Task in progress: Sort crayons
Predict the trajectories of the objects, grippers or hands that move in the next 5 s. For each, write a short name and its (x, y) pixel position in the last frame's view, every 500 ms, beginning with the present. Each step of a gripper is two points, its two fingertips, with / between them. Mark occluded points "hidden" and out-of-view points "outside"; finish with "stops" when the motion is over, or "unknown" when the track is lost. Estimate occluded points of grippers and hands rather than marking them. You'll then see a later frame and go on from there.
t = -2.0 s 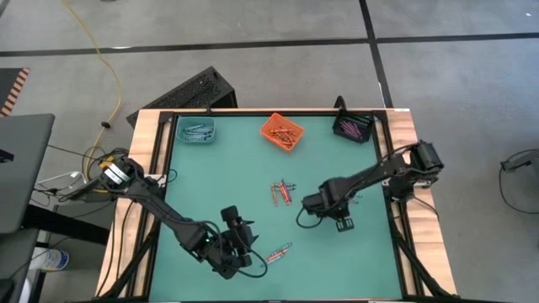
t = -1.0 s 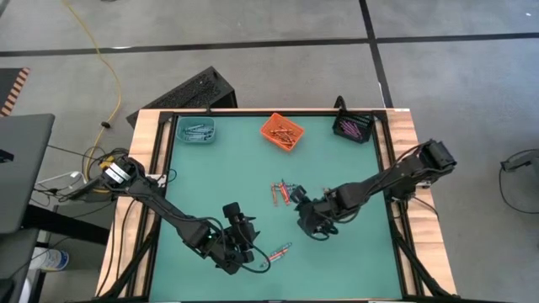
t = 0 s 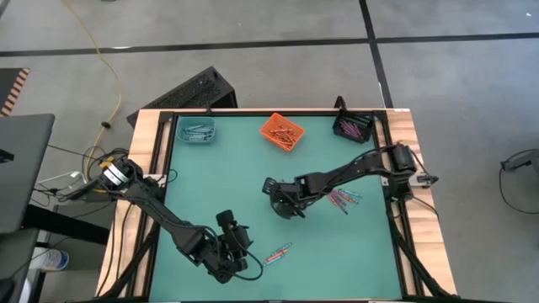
orange crayon: hidden hidden hidden (274, 194) (274, 194) (272, 194) (270, 194) (267, 195) (264, 196) (262, 194) (265, 189)
robot's left gripper: (250, 229)/(254, 241) (248, 229)/(252, 241) (243, 203)/(249, 211) (248, 189)/(255, 195) (248, 191)/(255, 197) (247, 194)/(251, 198) (249, 198)/(249, 198) (253, 198)/(253, 198) (258, 196)/(258, 196) (263, 195)/(263, 195) (264, 183)/(264, 183)
robot's right gripper: (277, 197)/(272, 194) (274, 197)/(268, 194) (282, 196)/(278, 191) (314, 195)/(312, 188) (321, 202)/(318, 195) (321, 200)/(319, 193) (321, 200)/(319, 193) (321, 201)/(319, 193) (320, 193)/(319, 185) (308, 195)/(306, 188) (300, 182)/(300, 175)

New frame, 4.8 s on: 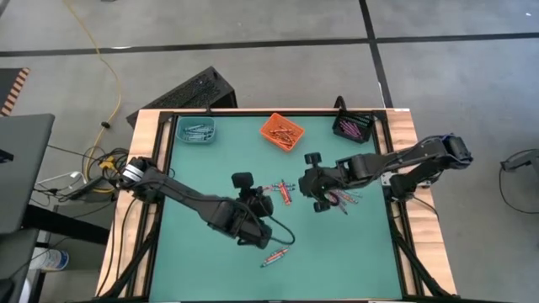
orange crayon: (265, 189) hidden hidden hidden (281, 130) stops
robot's left gripper: (263, 189)/(263, 189) (268, 168)/(268, 168) (273, 142)/(273, 142) (274, 125)/(274, 125) (280, 127)/(280, 127) (282, 121)/(280, 128) (274, 134)/(271, 143) (267, 188)/(262, 196) (263, 235)/(256, 245) (259, 261)/(252, 271) (257, 263)/(250, 273)
robot's right gripper: (301, 188)/(300, 181) (305, 169)/(305, 162) (322, 163)/(323, 156) (325, 174)/(326, 167) (328, 191)/(329, 184) (331, 199)/(333, 192) (334, 207)/(337, 201) (330, 197)/(334, 192) (327, 192)/(331, 187) stops

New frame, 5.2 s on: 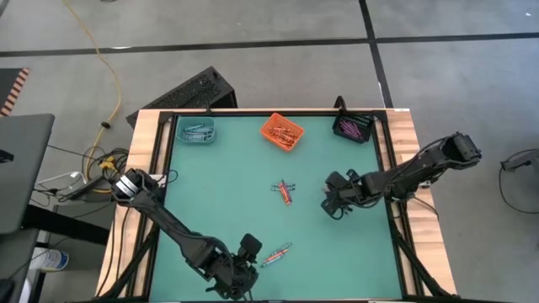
orange crayon: (284, 194) (283, 194) (282, 194) (275, 197) (264, 202) (255, 206) (252, 208) stops
orange crayon: (286, 191) (285, 191) (284, 191) (278, 194) (268, 199) (259, 204) (254, 206) stops
orange crayon: (330, 197) (328, 197) (326, 198) (319, 194) (308, 189) (298, 178) (289, 146) (283, 134) stops
robot's left gripper: (257, 263)/(250, 274) (257, 264)/(250, 274) (257, 264)/(250, 274) (258, 265)/(251, 276) (258, 264)/(251, 275) (236, 220)/(235, 230) (241, 206)/(241, 215) (241, 208)/(241, 217) (241, 209)/(240, 219) (240, 215)/(240, 225) (243, 247)/(242, 259)
robot's right gripper: (325, 193)/(329, 189) (326, 197)/(329, 193) (325, 198)/(328, 194) (320, 199)/(322, 197) (313, 203)/(313, 203) (296, 177)/(296, 177) (288, 145)/(288, 145) (277, 130)/(277, 130) (279, 131)/(281, 129) (281, 144)/(284, 135) (305, 218)/(302, 209)

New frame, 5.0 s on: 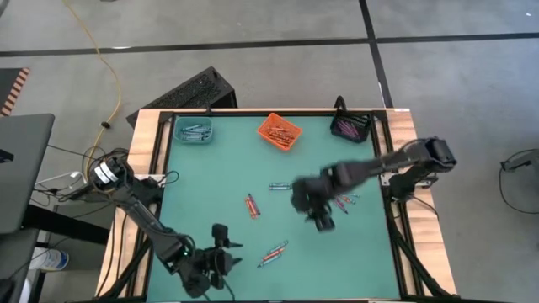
purple crayon: (340, 205) hidden hidden (340, 205) (340, 205) (336, 205) (332, 213) (323, 215) (330, 184) hidden hidden
robot's right gripper: (305, 218)/(302, 209) (329, 219)/(329, 212) (344, 212)/(347, 206) (345, 212)/(348, 207) (344, 210)/(348, 206) (342, 212)/(343, 209) (339, 218)/(339, 217) (331, 220)/(331, 220) (337, 189)/(337, 189) (353, 151)/(353, 151) (362, 131)/(362, 131)

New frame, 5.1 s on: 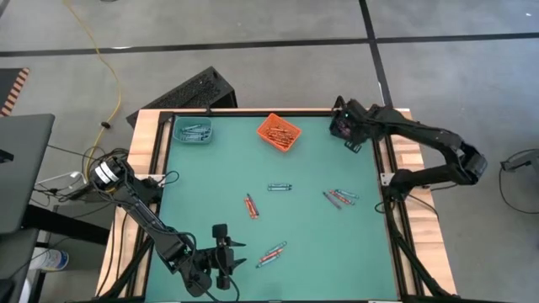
purple crayon: (332, 200) (332, 200) hidden hidden hidden (332, 200) (332, 200) (331, 200) (329, 203) (327, 207) (324, 212)
robot's right gripper: (361, 130)/(361, 130) (359, 131)/(362, 128) (350, 142)/(354, 137) (338, 182)/(340, 177) (331, 202)/(334, 196) (333, 208)/(335, 203) (333, 207)/(335, 201) (334, 205)/(335, 204) (333, 207)/(334, 206) (332, 211)/(333, 209) (330, 214)/(331, 213)

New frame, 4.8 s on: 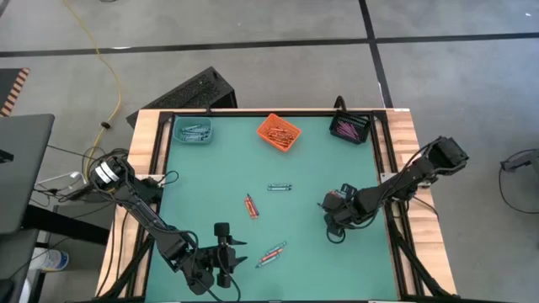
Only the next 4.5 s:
purple crayon: (326, 209) (321, 206) hidden hidden hidden (344, 129) hidden hidden (348, 131) (348, 131)
robot's left gripper: (248, 245)/(248, 257) (248, 245)/(248, 257) (248, 244)/(249, 257) (248, 244)/(249, 257) (248, 243)/(250, 255) (249, 239)/(251, 251) (250, 235)/(252, 247) (252, 233)/(253, 244) (248, 217)/(247, 228) (252, 205)/(249, 214)
robot's right gripper: (331, 213)/(332, 211) (326, 214)/(326, 214) (336, 171)/(336, 171) (353, 138)/(353, 138) (358, 130)/(358, 130) (356, 131)/(358, 128) (353, 137)/(356, 134) (347, 158)/(349, 155) (340, 178)/(341, 174) (340, 190)/(341, 186)

